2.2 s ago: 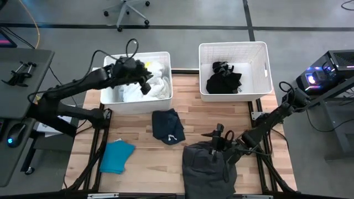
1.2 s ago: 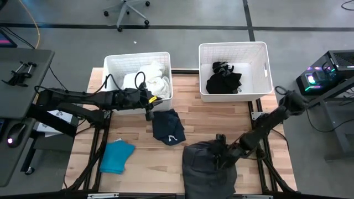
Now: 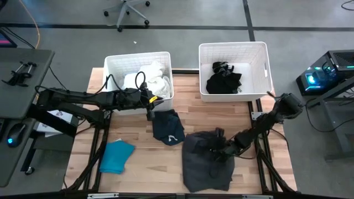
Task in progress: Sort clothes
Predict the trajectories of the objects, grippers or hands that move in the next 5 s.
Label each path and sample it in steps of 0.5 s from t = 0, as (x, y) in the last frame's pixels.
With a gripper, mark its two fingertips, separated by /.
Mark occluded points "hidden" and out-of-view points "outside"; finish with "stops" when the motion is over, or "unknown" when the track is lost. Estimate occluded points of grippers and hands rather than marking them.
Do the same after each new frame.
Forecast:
dark gray folded garment: (207, 161) (214, 117) (221, 81) (225, 75) (225, 76) (224, 80) (221, 95) (218, 100) (220, 90) (221, 83) (221, 83)
white plastic basket: (235, 72) (235, 72) (235, 72) (235, 72) (234, 72) (233, 75) (228, 91) (226, 97) (228, 87) (229, 81) (229, 81)
robot's left gripper: (163, 100)/(163, 102) (163, 101)/(163, 104) (163, 101)/(164, 103) (163, 101)/(164, 103) (163, 101)/(164, 103) (163, 101)/(164, 103) (163, 101)/(164, 103) (164, 103)/(165, 105) (166, 102)/(167, 104) (155, 129)/(154, 131) (136, 103)/(137, 104)
robot's right gripper: (206, 145)/(207, 144) (215, 108)/(216, 107) (248, 52)/(249, 52) (232, 67)/(234, 66) (236, 72)/(241, 69) (230, 90)/(235, 84) (223, 95)/(227, 90) (217, 122)/(217, 114) (217, 121)/(220, 114) (215, 118)/(218, 110) (214, 119)/(217, 111)

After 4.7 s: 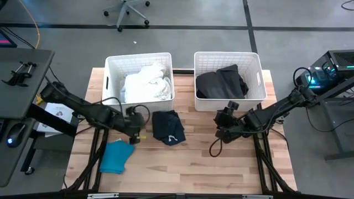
turquoise garment: (116, 156) (116, 156) (116, 156) (116, 156) (119, 156) (121, 155) (131, 150) (162, 128) (153, 107) (144, 86) (139, 73)
robot's left gripper: (145, 126)/(146, 128) (136, 101)/(137, 102) (143, 122)/(143, 122) (125, 148)/(125, 149) (112, 152)/(117, 155) (112, 151)/(119, 155) (133, 150)/(134, 150) (159, 118)/(159, 118) (143, 63)/(143, 63) (137, 79)/(138, 79) (138, 67)/(141, 70)
robot's right gripper: (214, 119)/(217, 111) (214, 119)/(217, 111) (214, 122)/(216, 114) (213, 121)/(216, 113) (209, 123)/(211, 116) (209, 123)/(211, 116) (209, 123)/(211, 116) (209, 127)/(213, 120) stops

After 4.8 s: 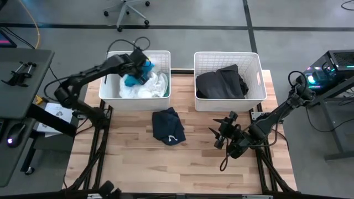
navy garment with white mark: (168, 127) (168, 127) (168, 127) (168, 127) (169, 126) (188, 107) (212, 83) (225, 74) (224, 83) stops
robot's left gripper: (137, 71)/(139, 73) (144, 79)/(146, 82) (158, 130)/(157, 134) (156, 136)/(156, 140) (156, 133)/(156, 136) (156, 133)/(155, 136) (157, 134)/(157, 137) (157, 134)/(157, 137) (157, 132)/(156, 136) (168, 122)/(168, 127) (168, 109)/(168, 113)
robot's right gripper: (209, 127)/(213, 120) (209, 127)/(213, 120) (197, 125)/(202, 118) (168, 133)/(168, 124) (168, 134)/(168, 126) (178, 134)/(177, 133) (199, 93)/(199, 93) (227, 69)/(227, 69) (221, 84)/(222, 83) (223, 84)/(227, 80) (238, 113)/(235, 107)

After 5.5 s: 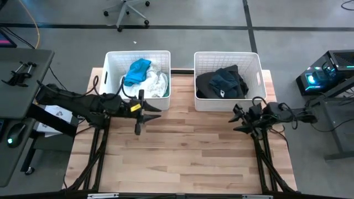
robot's left gripper: (162, 110)/(161, 114) (159, 112)/(159, 116) (141, 108)/(141, 111) (137, 116)/(136, 119) (140, 118)/(139, 121) stops
robot's right gripper: (233, 129)/(229, 122) (225, 129)/(223, 122) stops

